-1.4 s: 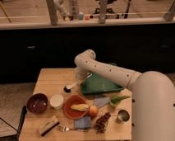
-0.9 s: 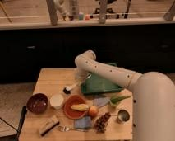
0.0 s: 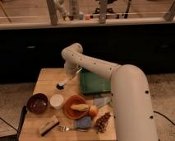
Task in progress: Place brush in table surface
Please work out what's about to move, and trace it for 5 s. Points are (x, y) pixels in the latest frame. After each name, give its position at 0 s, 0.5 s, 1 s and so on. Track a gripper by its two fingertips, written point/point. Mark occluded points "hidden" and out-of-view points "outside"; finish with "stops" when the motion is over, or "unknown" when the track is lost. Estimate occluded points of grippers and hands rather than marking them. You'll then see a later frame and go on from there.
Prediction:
white dish brush with black bristles: (69, 79) (66, 80) (66, 82) (66, 84) (70, 87) (72, 89) stops
robot's right gripper: (71, 81)/(70, 80) (67, 81)/(67, 80) (68, 83)/(66, 82) (72, 87)/(63, 82) (74, 89)/(61, 82) stops

